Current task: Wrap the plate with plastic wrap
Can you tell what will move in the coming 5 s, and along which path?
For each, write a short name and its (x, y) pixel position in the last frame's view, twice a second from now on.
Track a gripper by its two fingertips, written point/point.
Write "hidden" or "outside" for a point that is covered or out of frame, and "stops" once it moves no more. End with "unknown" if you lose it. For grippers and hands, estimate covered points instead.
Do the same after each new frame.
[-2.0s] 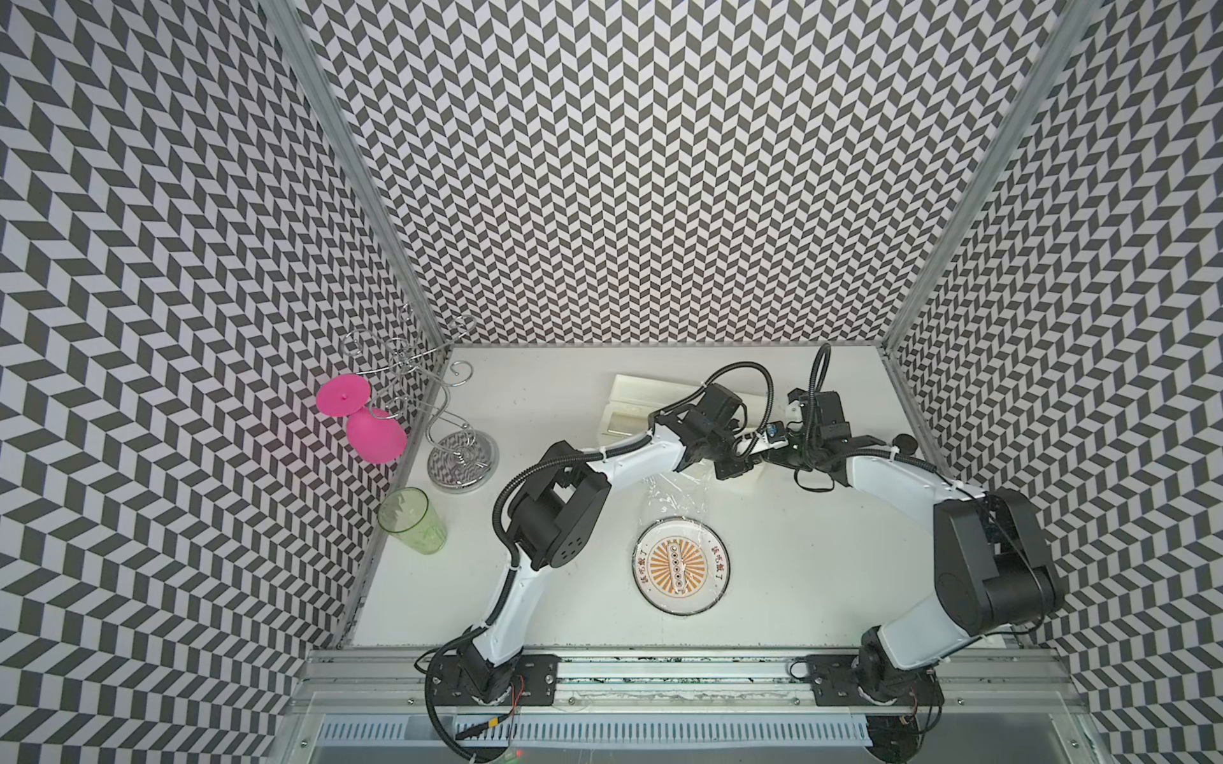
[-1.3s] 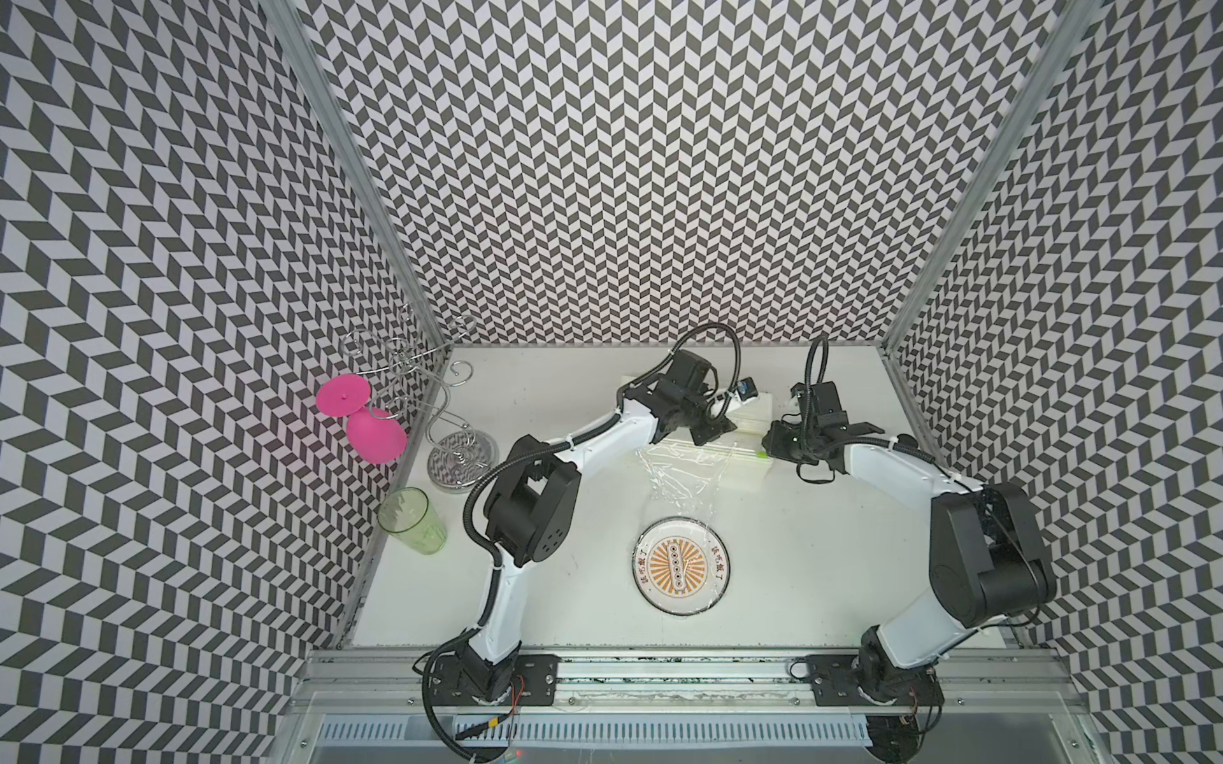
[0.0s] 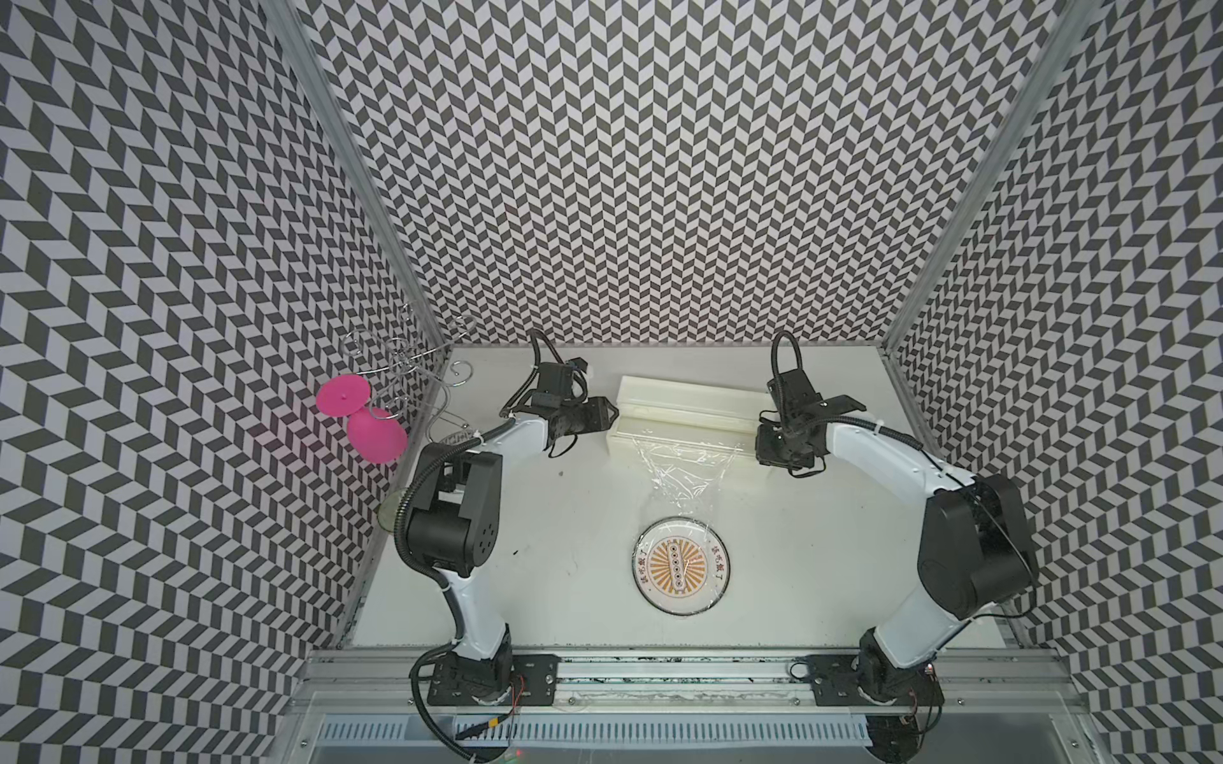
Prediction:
robot's left gripper: (602, 416)/(619, 413) (610, 424)/(623, 422) (615, 425)/(625, 423) (605, 430)/(621, 426) (694, 402)/(712, 417) (731, 437)/(737, 454) (743, 450)/(745, 460) stops
robot's right gripper: (759, 456)/(774, 459) (760, 455)/(769, 456) (730, 452)/(737, 453) (734, 447)/(758, 453) (763, 451)/(785, 458) stops

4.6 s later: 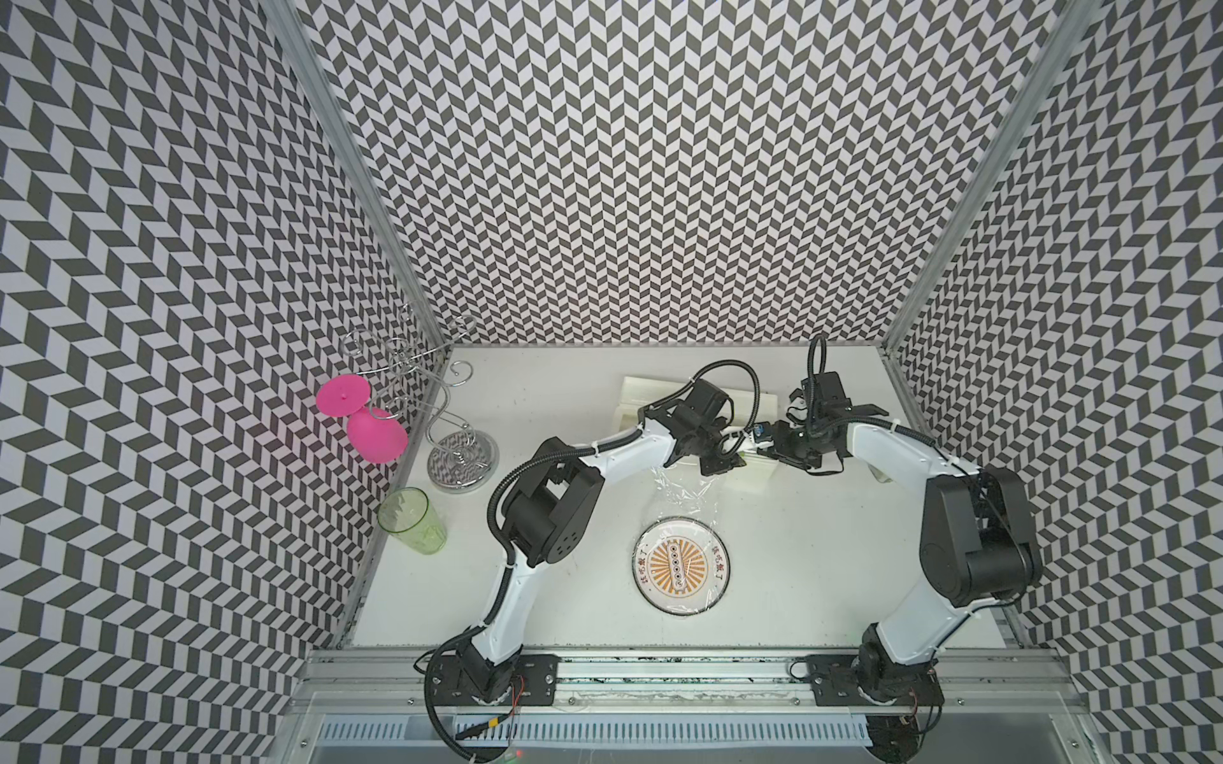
robot's left gripper: (743, 450)/(745, 464) (746, 449)/(747, 459) (744, 449)/(745, 456) (714, 438)/(715, 442) (672, 425)/(674, 429) (672, 427)/(674, 430) (659, 427)/(660, 431) (650, 396)/(661, 415) (620, 377)/(662, 391) (616, 416)/(657, 419) (630, 432)/(656, 432)
robot's right gripper: (759, 451)/(776, 457) (759, 451)/(776, 457) (760, 451)/(775, 456) (763, 444)/(774, 446) (783, 434)/(798, 436) (767, 436)/(789, 442) (778, 433)/(792, 435) (773, 428)/(798, 433) (760, 428)/(790, 435) stops

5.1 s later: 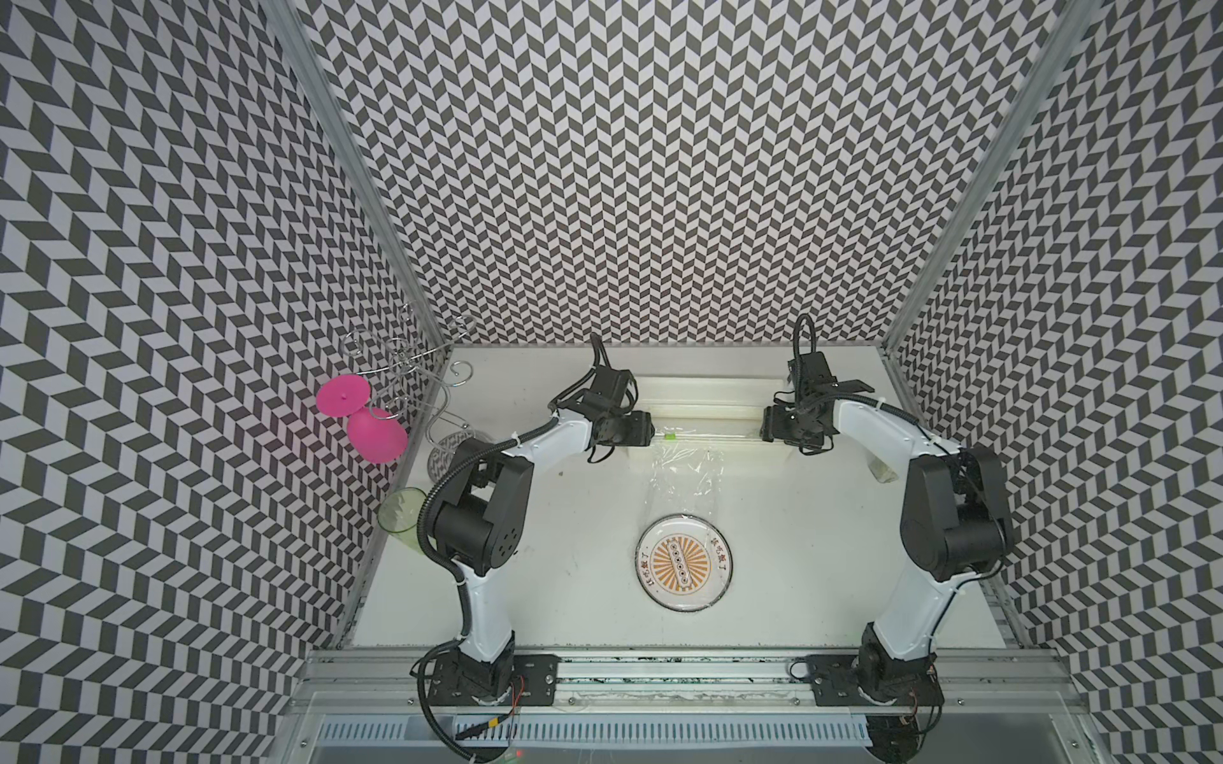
small green slide cutter: (671, 434) (665, 447) hidden hidden hidden hidden hidden hidden hidden (652, 455) (652, 455)
robot's left gripper: (631, 433)/(656, 434) (617, 424)/(649, 428) (679, 439)/(690, 454) (668, 434)/(674, 447) (669, 445)/(671, 450) (657, 447)/(659, 450) (645, 454)/(647, 458) (651, 455)/(652, 458) (631, 453)/(632, 457) (623, 402)/(634, 419) (627, 425)/(652, 437)
robot's right gripper: (760, 434)/(790, 440) (761, 447)/(791, 452) (758, 444)/(789, 448) (758, 444)/(789, 448) (759, 444)/(789, 448) (765, 440)/(788, 442) (764, 435)/(794, 439) (767, 437)/(792, 442) (779, 437)/(799, 442) (789, 433)/(820, 440) (734, 432)/(769, 433)

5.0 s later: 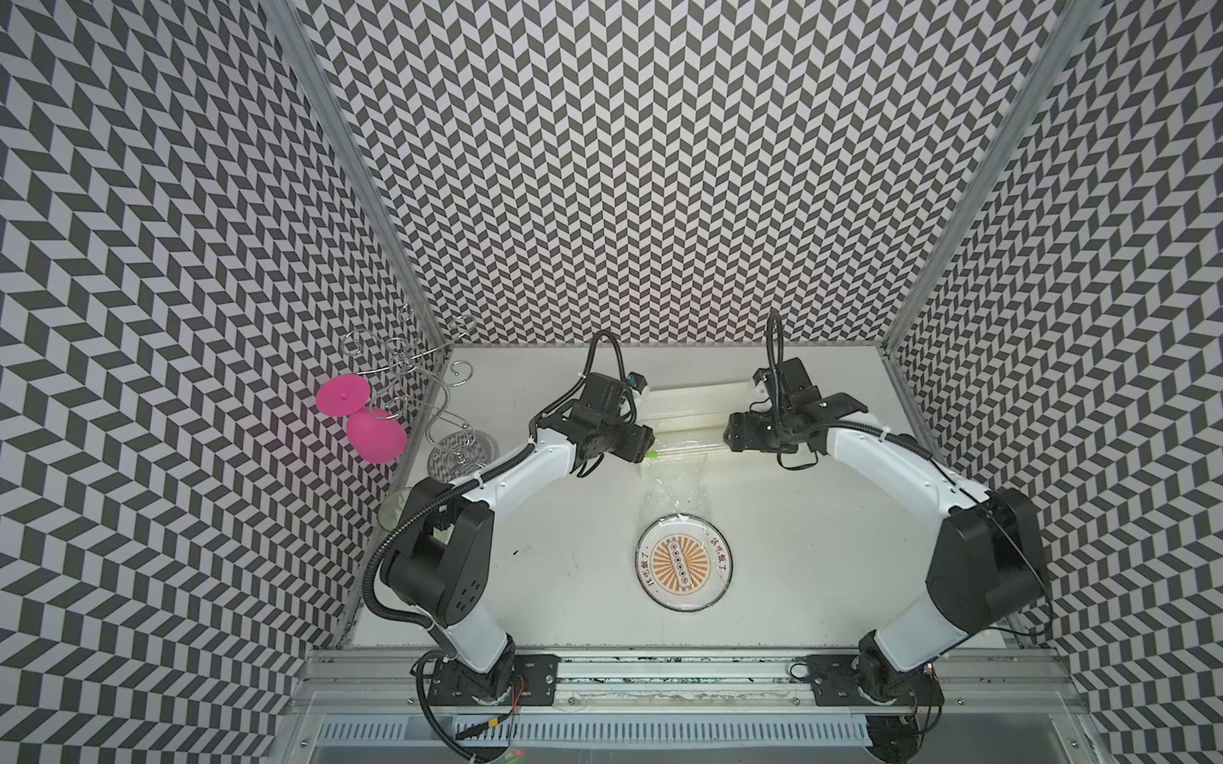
robot's left gripper: (626, 428)/(651, 439) (617, 436)/(644, 438) (630, 447)/(654, 448) (642, 438)/(663, 438) (644, 423)/(667, 422) (596, 420)/(622, 418) (620, 553)/(643, 549) (643, 581)/(660, 576) (643, 574)/(656, 569) (634, 545)/(636, 544) (629, 550)/(630, 549)
robot's right gripper: (728, 437)/(763, 438) (686, 466)/(711, 468) (697, 484)/(699, 485) (727, 497)/(729, 497) (732, 488)/(738, 489) (736, 460)/(760, 463) (723, 506)/(746, 511) (720, 537)/(743, 543) (709, 567)/(722, 572) (697, 560)/(712, 566) (705, 491)/(717, 507)

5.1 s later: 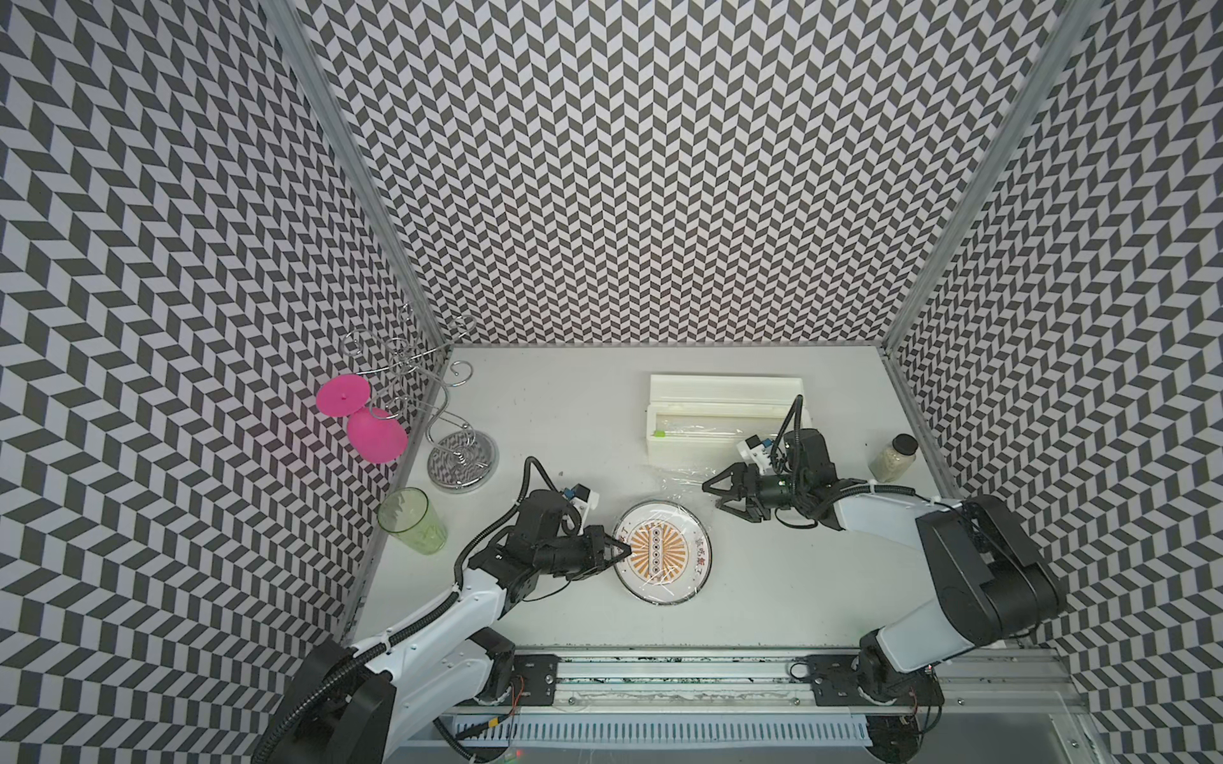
round plate with orange sunburst pattern: (661, 552) (656, 544) (651, 532) (653, 512) (656, 488) (653, 482) (656, 483) (660, 485) (667, 481) (676, 481) (677, 490)
clear plastic wrap sheet: (671, 531) (668, 525) (663, 516) (661, 503) (659, 485) (656, 480) (658, 481) (660, 483) (667, 479) (676, 479) (677, 488)
robot's left gripper: (629, 552)/(630, 551) (626, 550)/(627, 550) (615, 535)/(617, 534) (623, 519)/(624, 518) (625, 492)/(626, 491) (619, 493)/(620, 492) (627, 496)/(628, 496) (628, 492)/(629, 492) (622, 483)/(628, 481) (611, 447)/(625, 445) (634, 450)/(641, 449)
robot's right gripper: (703, 487)/(715, 504) (708, 485)/(710, 489) (730, 468)/(730, 469) (710, 483)/(711, 484) (689, 502)/(693, 511) (742, 442)/(762, 452) (678, 462)/(702, 456) (670, 501)/(679, 503) (679, 492)/(680, 493) (692, 495)/(693, 495) (692, 501)/(693, 501)

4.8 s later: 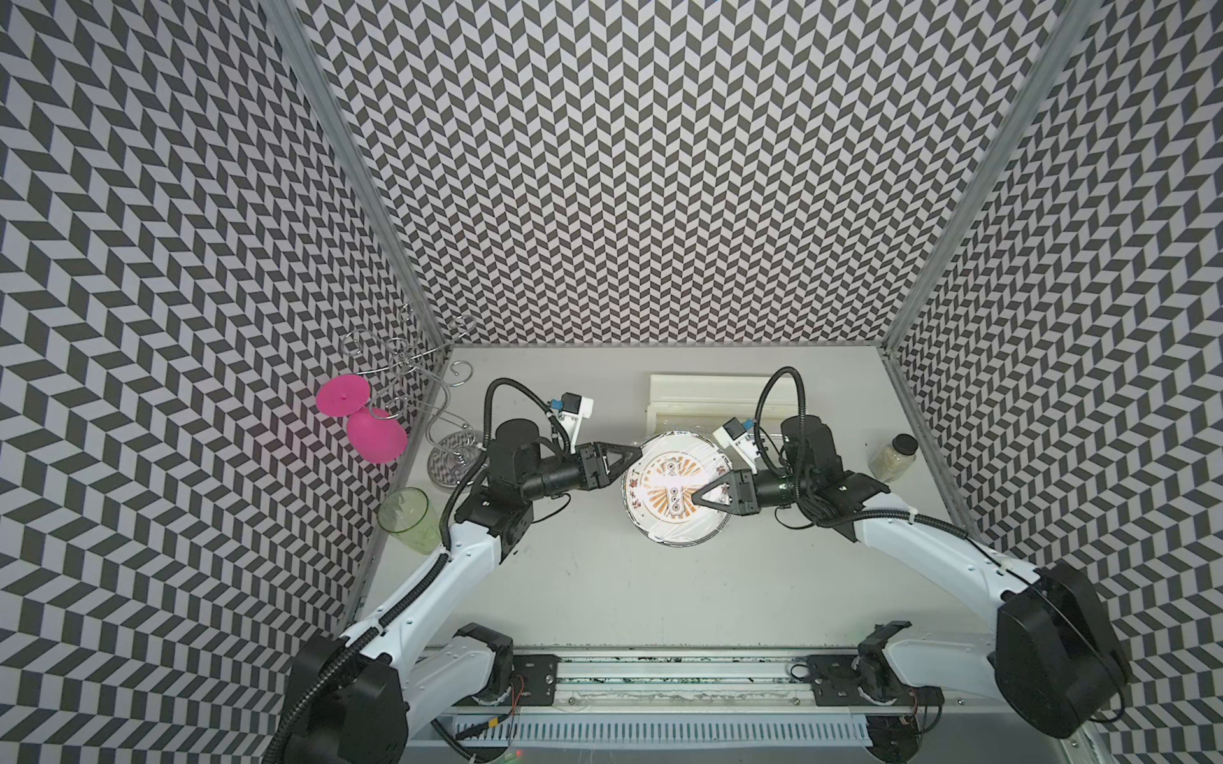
round plate with orange sunburst pattern: (676, 487) (678, 494) (678, 500) (678, 501) (678, 501) (676, 497) (659, 495) (649, 490) stops
clear plastic wrap sheet: (676, 485) (678, 492) (678, 499) (678, 499) (678, 499) (676, 495) (659, 493) (649, 489) stops
robot's left gripper: (631, 453)/(641, 452) (633, 446)/(634, 446) (631, 458)/(635, 457) (614, 413)/(633, 419) (650, 432)/(671, 446) (659, 461)/(660, 462) (631, 464)/(632, 464) (625, 466)/(626, 466) stops
robot's right gripper: (692, 500)/(693, 499) (694, 507)/(695, 506) (694, 509)/(694, 509) (695, 510)/(695, 510) (696, 513)/(696, 512) (693, 504)/(694, 503) (711, 474)/(712, 475) (709, 485)/(717, 488) (697, 502)/(699, 502) (705, 500)/(705, 500) (703, 494)/(708, 496)

